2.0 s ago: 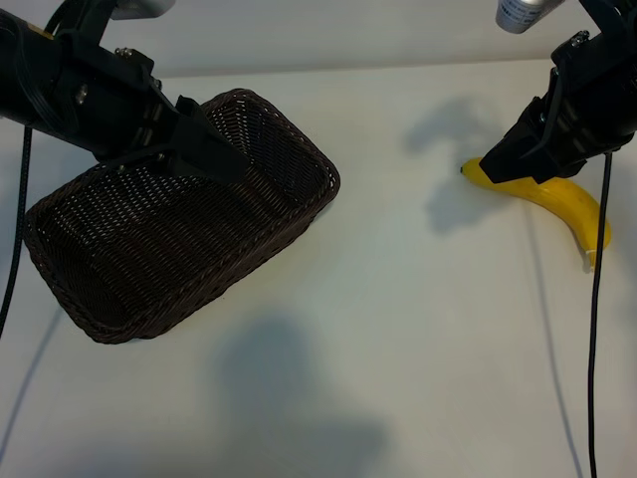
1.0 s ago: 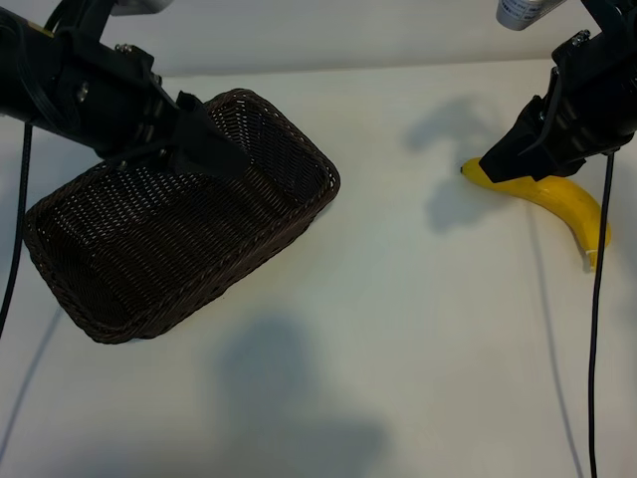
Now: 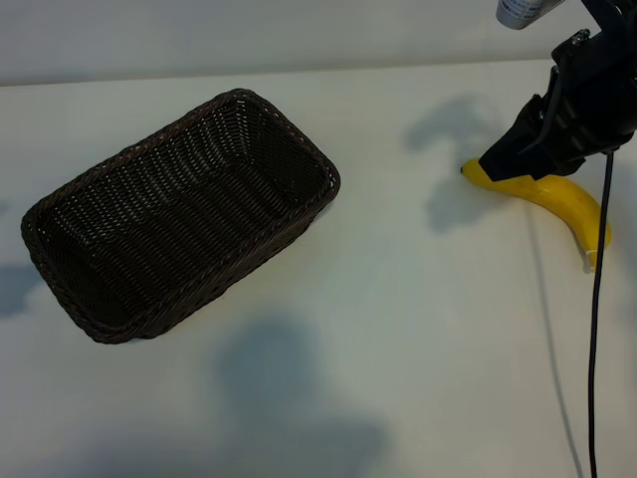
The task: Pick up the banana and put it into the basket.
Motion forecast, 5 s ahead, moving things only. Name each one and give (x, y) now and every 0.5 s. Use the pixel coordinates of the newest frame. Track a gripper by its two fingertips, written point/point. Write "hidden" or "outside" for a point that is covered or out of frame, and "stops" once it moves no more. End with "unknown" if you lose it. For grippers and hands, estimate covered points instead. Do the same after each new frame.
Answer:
dark brown wicker basket: (181, 216) (185, 215) (190, 213) (196, 211) (210, 202) (229, 198) (304, 197) (325, 204) stops
robot's left gripper: outside outside/(1, 258) (19, 257)/(46, 229) (92, 284)/(118, 260) (76, 234)/(88, 228) (117, 215)/(130, 213) (187, 206)/(199, 204) (215, 216)/(227, 213) (207, 218)/(238, 211) (158, 196)/(193, 191) (200, 175)/(230, 166)

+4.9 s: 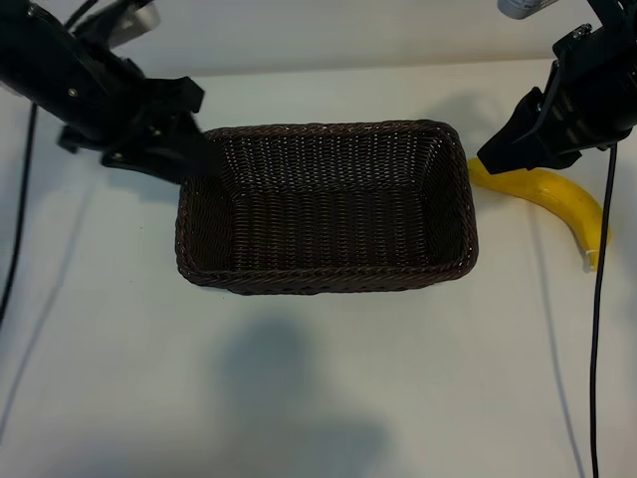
yellow banana: (547, 199) (547, 199) (547, 199) (547, 199) (547, 199) (545, 194) (542, 185) (553, 148) (511, 106) (384, 118) (360, 157)
robot's left gripper: (182, 175)/(214, 168) (185, 173)/(212, 165) (183, 168)/(209, 159) stops
robot's right gripper: (487, 162)/(512, 141) (541, 188)/(567, 162) (570, 157)/(604, 124) (554, 199)/(582, 170) (576, 192)/(607, 166) (557, 204)/(586, 181) (544, 220)/(569, 202) (554, 215)/(578, 198) (515, 139)/(543, 127) (376, 162)/(402, 145) (360, 196)/(385, 181)

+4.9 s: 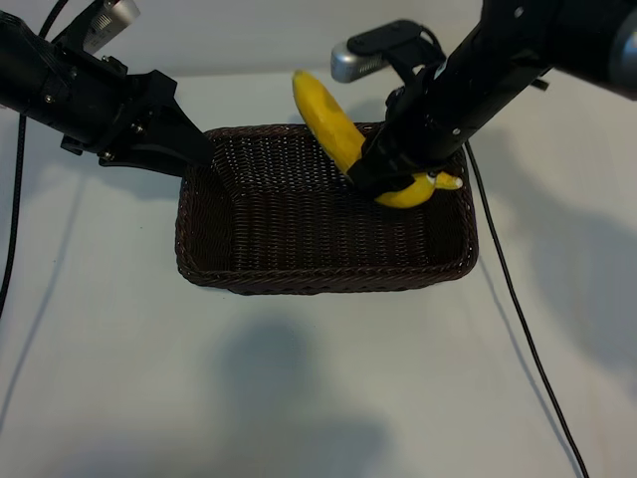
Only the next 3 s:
yellow banana: (361, 152) (354, 171) (347, 190) (340, 209) stops
robot's right gripper: (360, 194)/(385, 178) (355, 196)/(393, 174) (418, 129)/(454, 104) (490, 190)/(522, 158) (472, 176)/(505, 145) (476, 183)/(507, 150) (473, 177)/(505, 144)

